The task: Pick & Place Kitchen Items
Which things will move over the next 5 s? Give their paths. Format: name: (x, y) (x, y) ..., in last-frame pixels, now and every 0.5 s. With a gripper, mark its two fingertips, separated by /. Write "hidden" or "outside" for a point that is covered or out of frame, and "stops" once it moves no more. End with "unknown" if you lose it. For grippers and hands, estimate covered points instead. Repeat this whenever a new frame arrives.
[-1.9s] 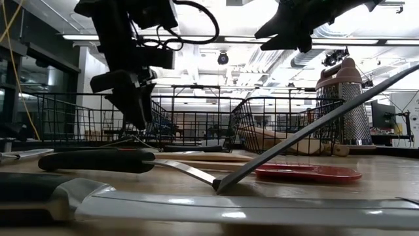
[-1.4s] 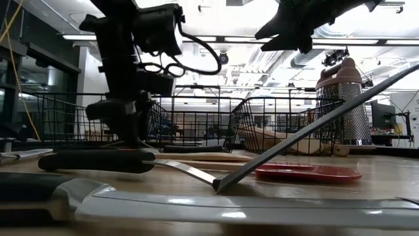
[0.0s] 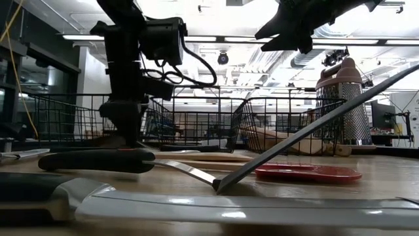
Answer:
black turner with red-marked handle: (130, 146) (118, 142) (109, 137) (103, 125) (96, 99) (96, 61) (108, 49) (107, 69) (104, 89) (94, 106) (91, 112)
large knife with steel bolster: (200, 207) (200, 207) (205, 206) (209, 204) stops
robot's left gripper: (133, 140)/(130, 145) (124, 146)/(123, 147) (120, 136)/(120, 136) (121, 130)/(121, 130) (107, 99)/(107, 99) (113, 63)/(113, 63) (126, 43)/(126, 43) (120, 63)/(120, 63) (108, 89)/(108, 89) (97, 105)/(97, 105) (98, 107)/(98, 107)

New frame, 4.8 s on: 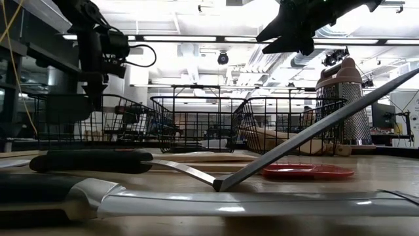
black turner with red-marked handle: (92, 109) (89, 116) (89, 122) (90, 127) (93, 133) stops
robot's left gripper: (98, 107)/(98, 107) (98, 111)/(98, 111) (97, 122)/(97, 122) (97, 124)/(97, 124) (100, 116)/(97, 117) (95, 87)/(98, 87) (74, 76)/(85, 73) (64, 64)/(77, 61) (25, 89)/(41, 87) outside outside
robot's right gripper: (257, 41)/(263, 52) (257, 41)/(263, 52) (257, 41)/(263, 52) (258, 41)/(263, 52) (258, 41)/(263, 52) (258, 41)/(263, 52) (258, 42)/(264, 53) (262, 46)/(266, 57) (277, 58)/(272, 69) (280, 52)/(272, 67) (281, 53)/(273, 67)

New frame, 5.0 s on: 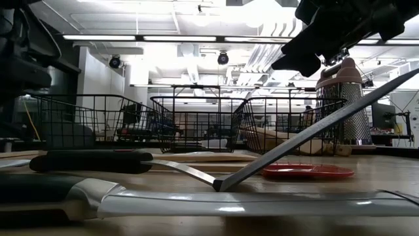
gray spatula with wooden handle: (8, 155) (8, 155) (8, 155) (8, 156) (8, 154) (10, 107) (65, 49) (100, 57) (111, 65) (106, 74) (98, 100)
robot's left gripper: outside outside outside outside outside outside (79, 47)/(82, 47) (108, 58)/(110, 59) (114, 59)/(116, 61) (104, 72)/(106, 74) (98, 97)/(99, 99)

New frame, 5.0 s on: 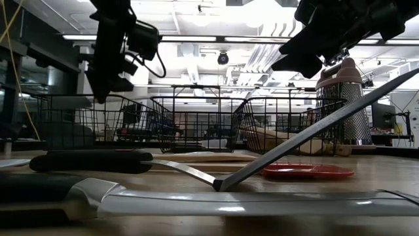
gray spatula with wooden handle: (98, 100) (93, 109) (93, 125) (93, 136) stops
robot's left gripper: (98, 97)/(99, 99) (92, 106)/(94, 107) (97, 108)/(99, 110) (96, 108)/(100, 111) (95, 97)/(98, 99) (110, 83)/(114, 83) (121, 70)/(124, 67) (132, 73)/(133, 68) (123, 113)/(123, 111) (122, 135)/(124, 133) (117, 150)/(118, 155)
robot's right gripper: (279, 53)/(273, 68) (279, 53)/(273, 68) (279, 53)/(273, 68) (279, 53)/(273, 68) (281, 56)/(274, 71) (281, 56)/(274, 71) (281, 56)/(274, 71) (281, 56)/(274, 72) (283, 60)/(276, 75) stops

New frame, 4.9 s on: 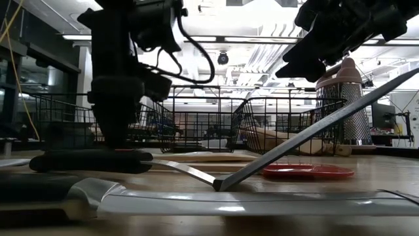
slim black-handled knife: (130, 154) (130, 154) (130, 154) (133, 141) (161, 97) (181, 83) (190, 94) (198, 107) (196, 126) (196, 127) (196, 137)
robot's left gripper: (117, 151)/(118, 154) (116, 152)/(116, 156) (109, 161)/(108, 162) (118, 145)/(118, 146) (157, 99)/(158, 97) (195, 63)/(197, 63) (194, 88)/(197, 87) (193, 108)/(197, 107) (190, 127)/(193, 127) stops

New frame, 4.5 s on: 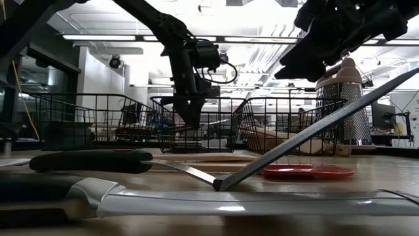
slim black-handled knife: (196, 127) (196, 137) (196, 144) (196, 144) (193, 145) stops
robot's left gripper: (190, 129)/(194, 129) (189, 129)/(195, 129) (189, 119)/(195, 118) (177, 111)/(182, 110) (173, 105)/(176, 107) (176, 88)/(180, 89) (169, 67)/(173, 66) (151, 74)/(154, 73) (143, 102)/(144, 102) (150, 115)/(152, 113) (125, 136)/(127, 134)
robot's right gripper: (280, 64)/(276, 77) (280, 65)/(275, 77) (280, 66)/(276, 78) (282, 68)/(277, 80) (283, 71)/(279, 83) (284, 69)/(279, 82) (284, 69)/(279, 82) (290, 63)/(282, 78) (295, 60)/(286, 76) stops

